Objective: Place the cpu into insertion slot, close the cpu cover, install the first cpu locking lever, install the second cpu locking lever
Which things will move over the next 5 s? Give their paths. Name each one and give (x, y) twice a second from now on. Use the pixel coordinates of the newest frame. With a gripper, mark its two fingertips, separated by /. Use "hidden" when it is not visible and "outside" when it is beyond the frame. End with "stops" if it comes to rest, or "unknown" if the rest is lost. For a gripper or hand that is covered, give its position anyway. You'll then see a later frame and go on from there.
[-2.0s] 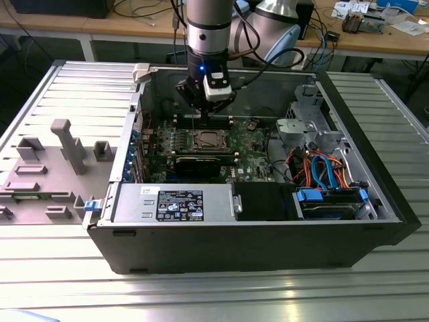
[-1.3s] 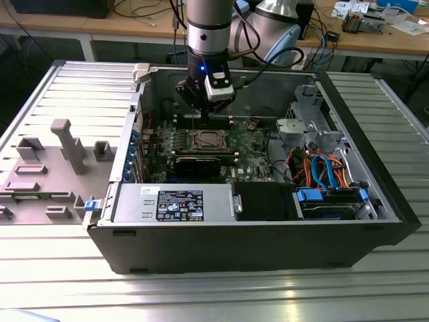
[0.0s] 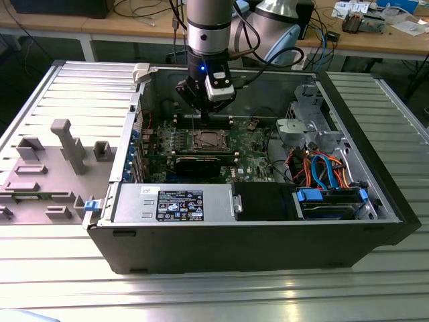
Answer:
gripper: (205, 123)/(205, 123) (205, 123)/(205, 123) (205, 123)/(205, 123) (205, 123)/(205, 123) (205, 123)/(205, 123) (204, 123)/(204, 123) (202, 123)/(201, 123) (197, 123)/(197, 123) stops

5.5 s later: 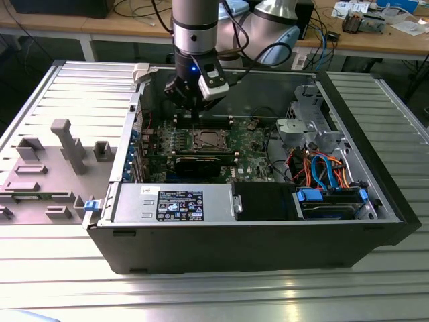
gripper: (195, 123)/(195, 123) (193, 123)/(192, 123) (189, 123)/(189, 123) (188, 123)/(188, 123) (188, 123)/(188, 123) (187, 123)/(187, 123) (186, 123)/(185, 123) (183, 122)/(182, 122) stops

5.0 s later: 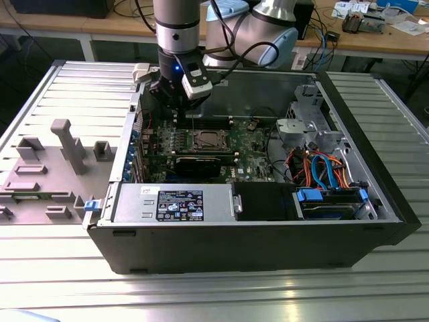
metal cpu locking lever: (193, 123) (193, 123) (193, 123) (193, 123) (193, 123) (196, 124) (199, 124) (203, 124) stops
gripper: (182, 122)/(182, 122) (182, 121)/(182, 121) (182, 119)/(182, 119) (185, 118)/(185, 118) (186, 117)/(186, 117) (189, 116)/(188, 116) (192, 115)/(192, 115) stops

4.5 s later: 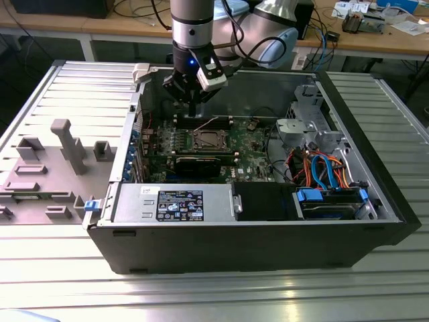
gripper: (193, 115)/(192, 115) (193, 115)/(192, 115) (193, 115)/(192, 115) (193, 115)/(192, 115) (195, 117)/(194, 117) (197, 117)/(197, 117) (199, 119)/(198, 119) (202, 119)/(202, 119) (204, 120)/(204, 120) stops

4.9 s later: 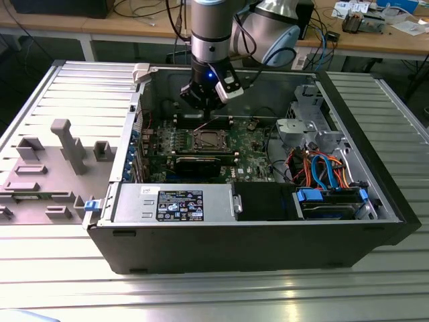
gripper: (206, 120)/(206, 120) (208, 121)/(207, 121) (210, 121)/(210, 121) (212, 122)/(212, 122) (213, 124)/(213, 124) (215, 125)/(214, 125) (216, 127)/(216, 127) stops

